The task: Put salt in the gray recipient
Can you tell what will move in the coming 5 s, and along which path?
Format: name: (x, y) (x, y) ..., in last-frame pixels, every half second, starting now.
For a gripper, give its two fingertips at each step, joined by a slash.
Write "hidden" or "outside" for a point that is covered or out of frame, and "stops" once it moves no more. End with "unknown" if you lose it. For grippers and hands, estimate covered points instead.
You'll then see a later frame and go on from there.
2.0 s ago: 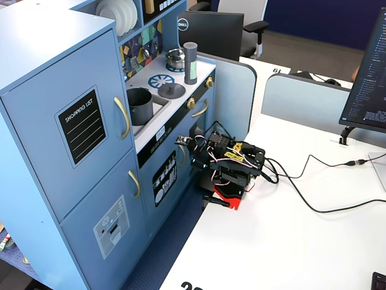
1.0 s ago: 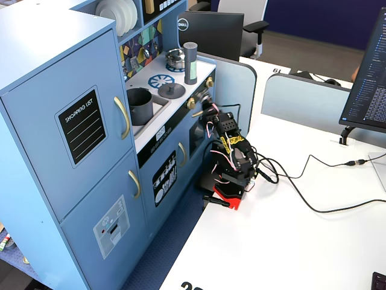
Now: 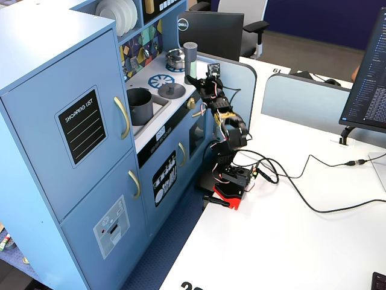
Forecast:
gray cylindrical salt shaker: (191, 63) (191, 63) (188, 61) (173, 59) (156, 58) (144, 66) (137, 73) (133, 78) (132, 82) stops
black robot gripper: (186, 76)/(201, 75) (180, 65)/(195, 64) (178, 59)/(192, 58) (162, 57)/(177, 56) (143, 56)/(158, 54) (133, 58)/(145, 61) (126, 61)/(133, 76) (123, 66)/(126, 85) (125, 71)/(127, 89) stops

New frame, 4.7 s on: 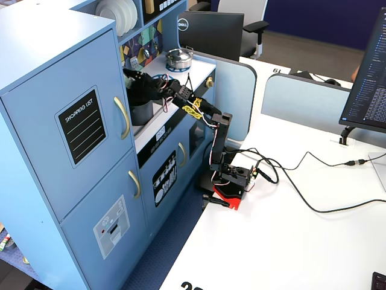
gray cylindrical salt shaker: (131, 82) (131, 82) (140, 78) (162, 65) (185, 53) (187, 61) (189, 65) stops
black robot gripper: (123, 69)/(126, 88) (123, 70)/(126, 88) (132, 66)/(137, 82) (153, 57)/(163, 66) (174, 48)/(189, 50) (176, 58)/(190, 58) (179, 62)/(192, 62) (180, 61)/(194, 60) (183, 68)/(198, 67) (194, 85)/(205, 82) (191, 157)/(194, 156)

